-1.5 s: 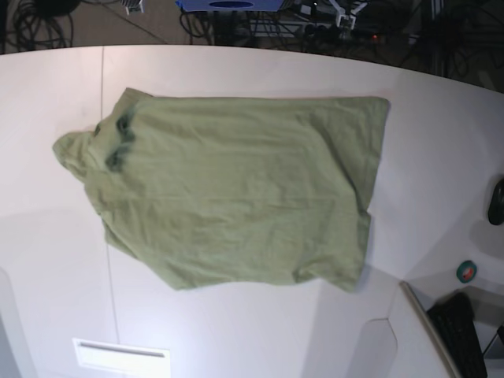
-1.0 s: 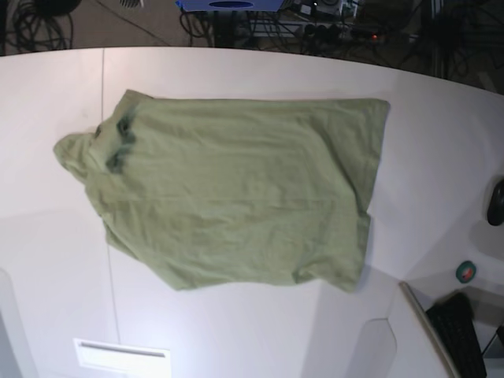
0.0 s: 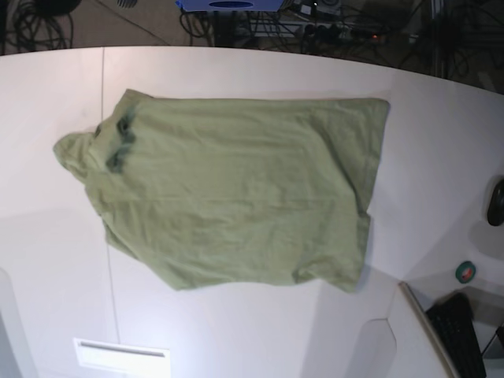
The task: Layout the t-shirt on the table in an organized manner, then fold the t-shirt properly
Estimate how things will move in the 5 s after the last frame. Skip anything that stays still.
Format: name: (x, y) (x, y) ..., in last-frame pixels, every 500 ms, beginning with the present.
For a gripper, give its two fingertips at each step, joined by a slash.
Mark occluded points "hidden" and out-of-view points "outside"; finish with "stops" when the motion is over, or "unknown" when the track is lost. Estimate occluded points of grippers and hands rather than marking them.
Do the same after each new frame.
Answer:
green t-shirt: (231, 186) (231, 186) (231, 186) (231, 186) (231, 186) (231, 185) (219, 207) (193, 259) (128, 305) (105, 286) (108, 247)
robot's left gripper: outside (413, 64)/(400, 63) (398, 90)/(373, 98) (389, 113)/(371, 129) (368, 118)/(367, 118) (373, 122)/(372, 123) (381, 121)/(381, 121) (333, 307)/(332, 307) outside (319, 228)/(319, 228) (359, 226)/(359, 226)
robot's right gripper: outside (29, 80)/(21, 76) (74, 147)/(46, 136) (80, 139)/(54, 128) (94, 147)/(69, 135) (124, 152)/(96, 143) (81, 127)/(80, 126) (15, 277)/(13, 276) outside (43, 188)/(42, 187) (53, 118)/(52, 117)

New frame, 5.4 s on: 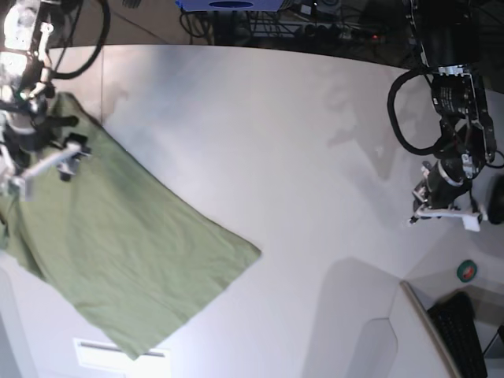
green t-shirt: (107, 234) (135, 225) (163, 216) (202, 178) (205, 178) (207, 176) (209, 174) (218, 173) (220, 171) stops
robot's left gripper: (419, 216)/(418, 216) (437, 193)/(437, 194) (422, 203)/(421, 203) (327, 201)/(327, 201) (328, 183)/(328, 183) (338, 177)/(338, 177) (349, 176)/(349, 176) (359, 175)/(359, 175) (355, 159)/(355, 159) (359, 160)/(359, 160) (403, 135)/(403, 135)
robot's right gripper: (64, 181)/(30, 170) (154, 237)/(154, 237) (228, 210)/(228, 210) (240, 168)/(240, 168) (139, 182)/(139, 182) (77, 168)/(77, 168) (68, 157)/(68, 157) (45, 171)/(45, 171) (118, 117)/(118, 117) (71, 72)/(71, 72) (68, 136)/(52, 130)

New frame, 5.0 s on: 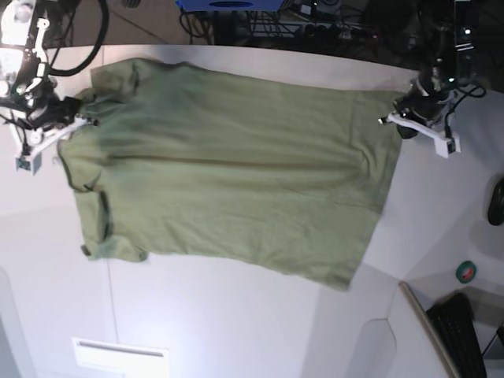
green t-shirt: (224, 169) (224, 169) (224, 169) (221, 166) (218, 163) (214, 161) (209, 162) (209, 201) (213, 208) stops
robot's left gripper: (403, 135)/(403, 135) (424, 120)/(423, 120) (424, 130)/(423, 130) (424, 132)/(424, 132) (405, 135)/(392, 141) (361, 151)/(347, 154) (345, 170)/(344, 170) (333, 204)/(333, 204) (375, 194)/(363, 198) (400, 114)/(380, 135) (369, 140)/(357, 152)
robot's right gripper: (68, 136)/(52, 130) (101, 95)/(69, 82) (92, 87)/(91, 87) (141, 136)/(140, 135) (114, 88)/(113, 87) (72, 55)/(71, 54) (80, 113)/(76, 112) (88, 170)/(88, 170) (76, 183)/(68, 179) (79, 136)/(45, 124) (54, 115)/(29, 99)

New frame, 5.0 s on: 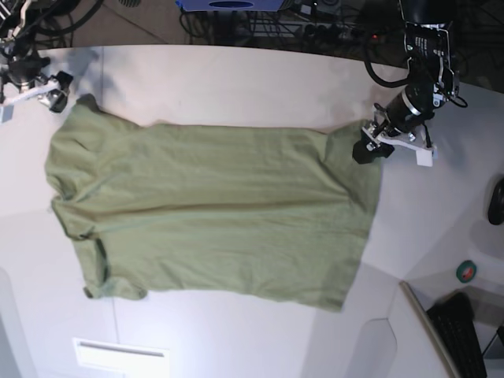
green t-shirt: (212, 207) (211, 207) (210, 207) (210, 207) (209, 205) (206, 189) stops
robot's left gripper: (369, 140)/(357, 152) (360, 140)/(359, 141) (361, 140)/(360, 140) (361, 139)/(360, 140) (361, 139)/(360, 139) (375, 134)/(374, 135) (361, 128)/(360, 129) (360, 128)/(359, 129) (364, 122)/(363, 122) (359, 122)/(358, 122) (358, 122)/(357, 122)
robot's right gripper: (54, 115)/(29, 99) (72, 123)/(49, 109) (65, 110)/(43, 96) (86, 132)/(66, 118) (82, 112)/(82, 111) (81, 104)/(80, 104) (85, 101)/(85, 101) stops

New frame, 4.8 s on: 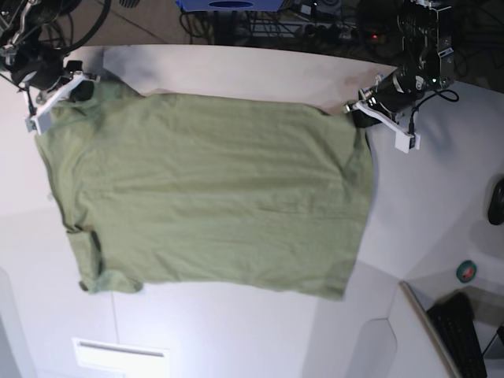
robot's right gripper: (85, 101)/(85, 100) (85, 101)/(85, 100) (85, 101)/(85, 100) (86, 101)/(85, 100) (85, 101)/(85, 100) (86, 101)/(85, 100) (86, 101)/(85, 100) (86, 101)/(85, 100) (82, 100)/(82, 100) (82, 100)/(82, 100) (83, 90)/(82, 90)

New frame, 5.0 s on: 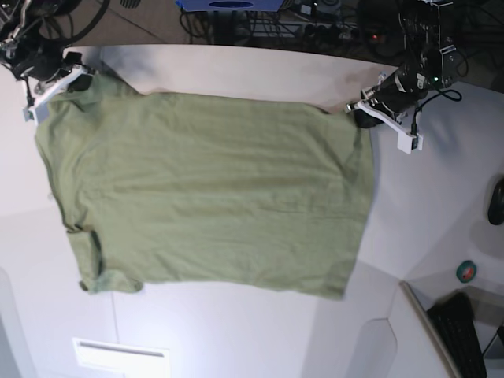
green t-shirt: (205, 186) (205, 182) (206, 178) (206, 176) (206, 176) (206, 176) (224, 166) (230, 161) stops
robot's left gripper: (361, 124)/(360, 124) (360, 123)/(360, 123) (369, 108)/(369, 108) (369, 109)/(368, 109) (369, 116)/(368, 116) (369, 114)/(368, 114) (380, 94)/(379, 94) (402, 103)/(401, 103) (400, 96)/(399, 96) (400, 99)/(399, 99) (395, 109)/(394, 109)
robot's right gripper: (83, 90)/(82, 90) (84, 84)/(84, 84) (84, 74)/(83, 74) (84, 72)/(83, 72) (81, 77)/(69, 71) (36, 178)/(32, 177) (130, 220)/(130, 220) (101, 224)/(101, 224) (46, 237)/(46, 237) (31, 214)/(31, 214) (65, 120)/(49, 109)

